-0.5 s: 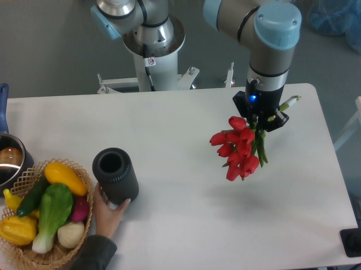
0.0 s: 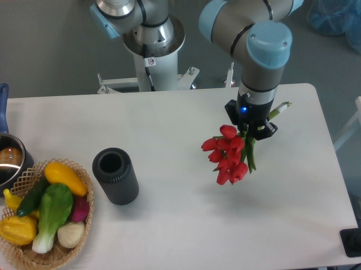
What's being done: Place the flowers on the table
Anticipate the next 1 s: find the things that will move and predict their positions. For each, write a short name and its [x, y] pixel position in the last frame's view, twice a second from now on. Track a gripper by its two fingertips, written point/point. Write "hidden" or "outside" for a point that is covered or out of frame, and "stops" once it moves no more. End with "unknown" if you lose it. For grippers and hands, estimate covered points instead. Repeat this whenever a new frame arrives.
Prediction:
red tulip bouquet: [236, 149] [223, 157] [208, 164]
gripper: [247, 138]/[246, 138] [231, 147]/[230, 146] [239, 158]/[213, 140]

